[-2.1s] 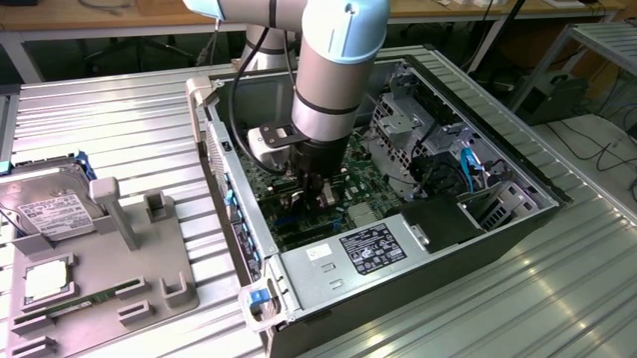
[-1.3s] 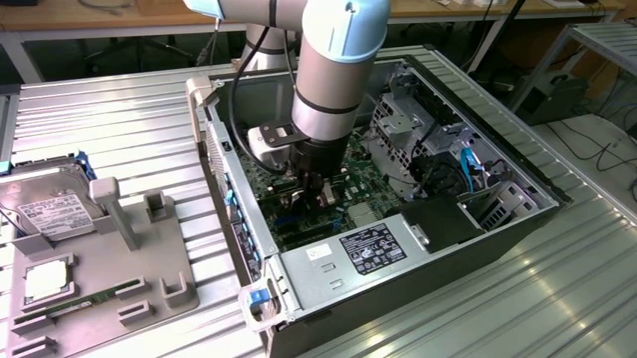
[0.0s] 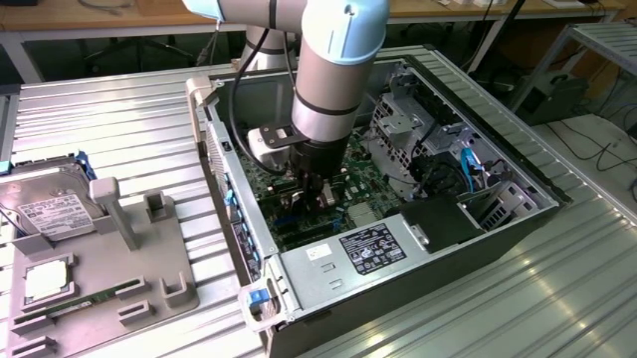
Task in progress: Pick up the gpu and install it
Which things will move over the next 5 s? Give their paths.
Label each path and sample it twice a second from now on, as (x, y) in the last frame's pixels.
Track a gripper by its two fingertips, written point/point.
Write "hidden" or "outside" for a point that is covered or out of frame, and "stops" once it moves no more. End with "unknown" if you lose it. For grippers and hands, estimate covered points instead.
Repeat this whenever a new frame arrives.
gripper: (301, 203)/(305, 212) (301, 205)/(305, 214) (301, 205)/(305, 214) (300, 204)/(304, 214) (300, 199)/(306, 211) (302, 190)/(309, 203) (304, 181)/(311, 194) (305, 177)/(312, 190) (307, 182)/(309, 186) stops

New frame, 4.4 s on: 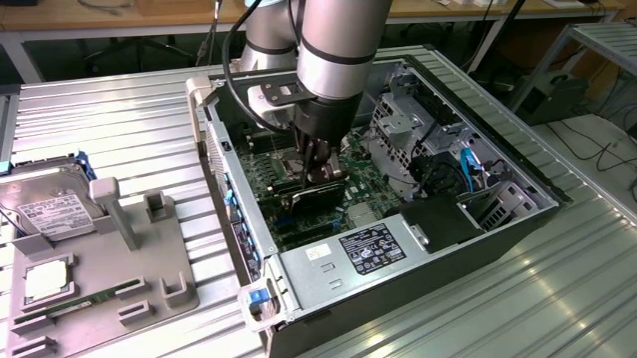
gripper: (308, 184)/(308, 184) (308, 184)/(308, 184) (301, 186)/(301, 186) (292, 188)/(292, 188) (281, 190)/(281, 191) (268, 192)/(268, 193) (265, 192)/(265, 192) (266, 190)/(266, 190) (259, 189)/(259, 189) stops

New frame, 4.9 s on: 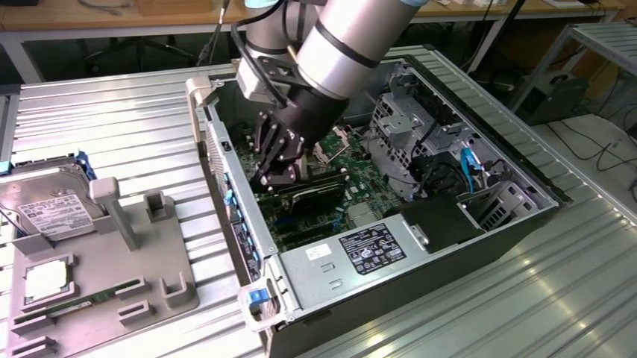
gripper: (254, 190)/(254, 190) (254, 192)/(254, 192) (256, 192)/(257, 193) (264, 192)/(264, 193) (274, 192)/(274, 192) (282, 191)/(282, 191) (275, 192)/(276, 192) (270, 195)/(270, 195) stops

